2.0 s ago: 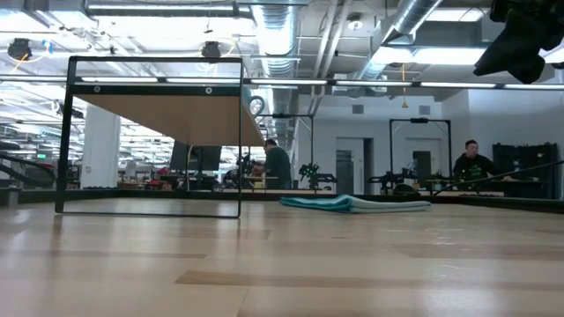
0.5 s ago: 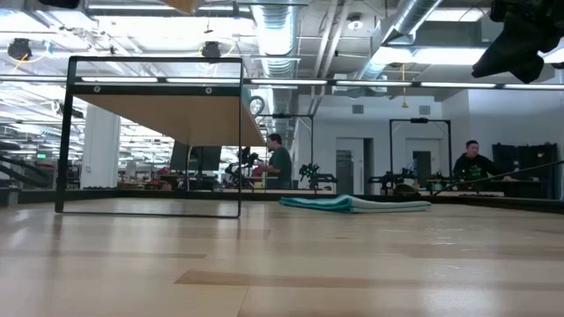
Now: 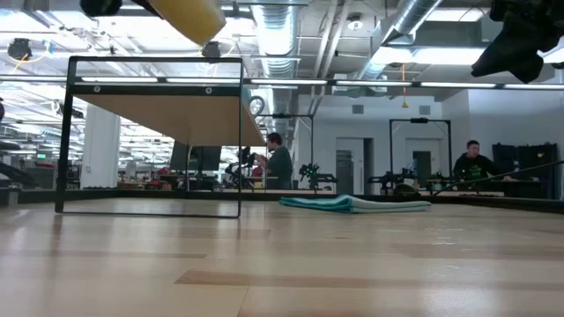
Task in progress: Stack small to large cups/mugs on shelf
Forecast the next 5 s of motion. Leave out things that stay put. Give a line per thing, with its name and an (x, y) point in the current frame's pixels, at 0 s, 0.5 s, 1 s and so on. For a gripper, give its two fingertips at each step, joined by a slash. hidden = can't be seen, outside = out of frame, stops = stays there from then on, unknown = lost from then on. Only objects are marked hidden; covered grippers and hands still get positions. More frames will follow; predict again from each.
yellow mug with yellow handle: (188, 10) (204, 35) (210, 51) (215, 66) (219, 78) (221, 84) stops
robot's left gripper: (167, 17)/(167, 17) (185, 44)/(185, 44) (197, 66)/(197, 66) (191, 71)/(191, 71) (196, 86)/(196, 86) (194, 88)/(200, 87) (193, 87)/(200, 85) (193, 87)/(201, 85) (192, 79)/(218, 70) (212, 23)/(228, 6) outside
robot's right gripper: (472, 69)/(472, 76) (473, 69)/(472, 77) (473, 70)/(473, 77) (475, 72)/(475, 79) (475, 72)/(474, 79) (475, 73)/(475, 80) (477, 76)/(477, 82) (477, 75)/(477, 82) (478, 76)/(477, 82) (481, 79)/(480, 85) (467, 52)/(465, 60)

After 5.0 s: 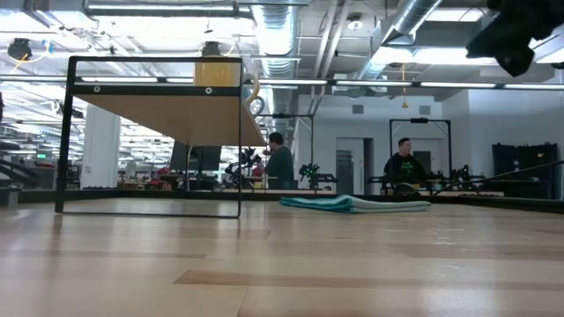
robot's left gripper: outside outside outside (133, 28)/(127, 2) (130, 31)/(123, 8) stops
robot's right gripper: (467, 52)/(465, 60) outside/(443, 3) outside/(450, 0) outside outside outside outside outside outside outside outside

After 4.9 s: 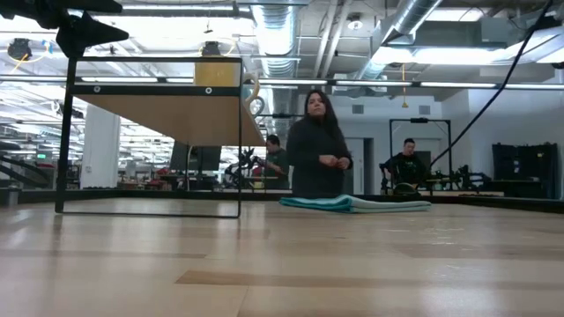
robot's left gripper: (129, 34)/(122, 10) (127, 40)/(121, 17) (126, 45)/(119, 19) (125, 46)/(119, 21) (125, 47)/(119, 19) (123, 46)/(115, 15) (124, 46)/(117, 16) (125, 47)/(120, 19) (125, 49)/(121, 21) stops

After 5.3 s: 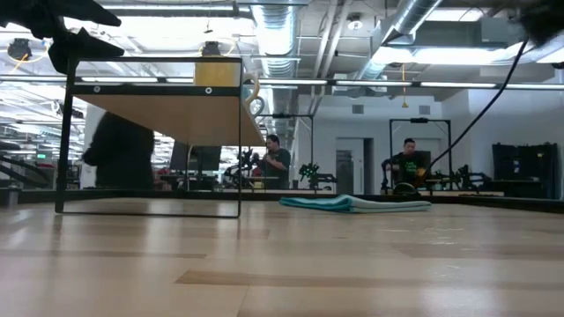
large yellow mug with white handle: hidden (525, 152) (456, 122) (394, 74) (327, 34) (283, 28) (248, 32) (232, 40) (221, 43) (217, 44) (210, 43)
robot's right gripper: outside (480, 133)/(480, 132) (426, 115)/(426, 115) (382, 72)/(382, 73) (317, 17)/(317, 18) (279, 24)/(279, 25) (246, 17)/(246, 18) (232, 26)/(232, 27) (218, 33)/(218, 34) (218, 32)/(218, 36) (209, 24)/(209, 29)

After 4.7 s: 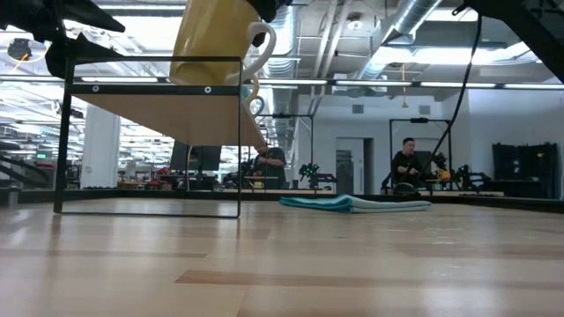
large yellow mug with white handle: (217, 44) (206, 43) (205, 43) stops
robot's left gripper: (124, 56)/(125, 31) (124, 56)/(125, 31) (123, 59)/(124, 34) (122, 62)/(123, 38) (122, 63)/(122, 39) (118, 69)/(116, 45) stops
robot's right gripper: (217, 31)/(217, 35) (208, 23)/(209, 28) (200, 14)/(201, 18) outside outside outside (251, 10)/(251, 10) (251, 18)/(251, 18) (251, 21)/(251, 22) (257, 16)/(257, 17) (255, 29)/(255, 29)

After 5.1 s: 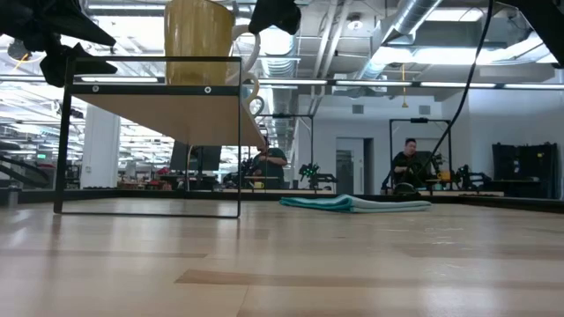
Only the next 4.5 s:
robot's left gripper: (117, 69)/(114, 45) (115, 69)/(110, 42) (120, 24)/outside (118, 5)/outside (116, 12)/outside (112, 31)/(110, 12) (113, 34)/(111, 15) (120, 49)/(117, 28) (121, 65)/(128, 50) (120, 77)/(136, 67)
robot's right gripper: (255, 29)/(255, 30) (273, 3)/(272, 4) outside outside outside outside/(421, 0) (431, 24)/(430, 26) (430, 29)/(430, 30) (430, 39)/(431, 40) (430, 38)/(430, 39)

